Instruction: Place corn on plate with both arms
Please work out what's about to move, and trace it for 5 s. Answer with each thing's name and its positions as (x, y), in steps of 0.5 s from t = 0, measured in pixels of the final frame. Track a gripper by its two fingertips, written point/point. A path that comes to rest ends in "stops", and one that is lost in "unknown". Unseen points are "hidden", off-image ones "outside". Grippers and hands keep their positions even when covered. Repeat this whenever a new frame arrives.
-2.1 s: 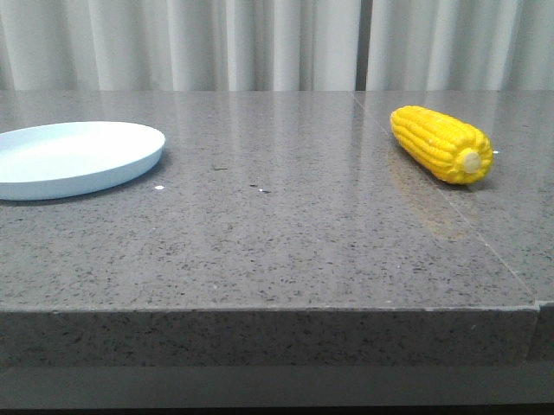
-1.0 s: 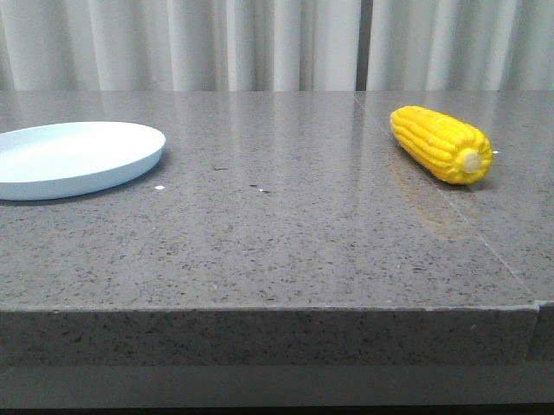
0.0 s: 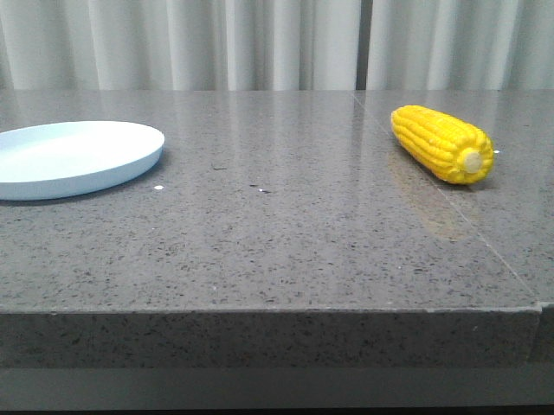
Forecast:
light blue plate: (62, 160) (62, 160) (62, 160) (62, 160) (62, 160) (62, 160) (79, 160) (103, 130) (258, 89) (271, 155) (272, 163)
left gripper: outside outside outside outside outside (25, 163)/(14, 159) (6, 168)/(1, 172) (20, 107)/(10, 107) (171, 83)/(158, 82) (177, 120)/(161, 122) (129, 48)/(106, 53)

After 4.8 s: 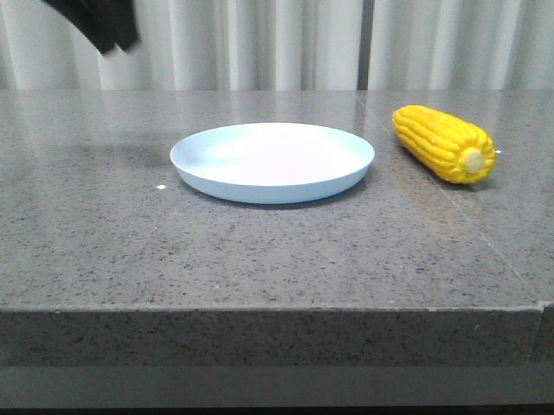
yellow corn cob: (442, 144) (442, 144) (442, 144) (442, 144) (442, 144) (442, 144) (442, 144) (443, 132) (365, 99) (284, 104) (277, 145)
right gripper: outside outside outside outside outside (444, 92)/(518, 99) (424, 122)/(496, 126) (419, 129)/(478, 125) (342, 93)/(396, 87) (259, 98)/(312, 94) (255, 126)/(305, 124)

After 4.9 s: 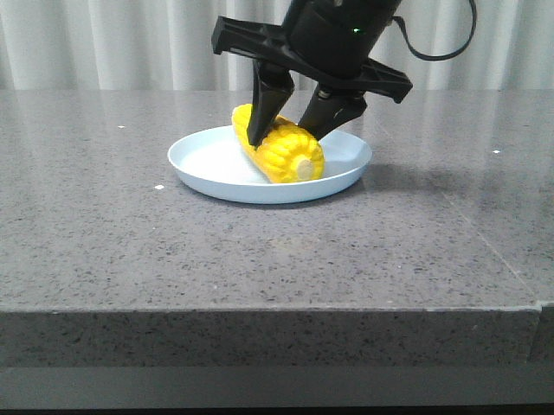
right gripper: (255, 144)/(304, 139) (258, 65)/(309, 72) (270, 10)/(318, 23) outside outside outside outside outside outside outside outside

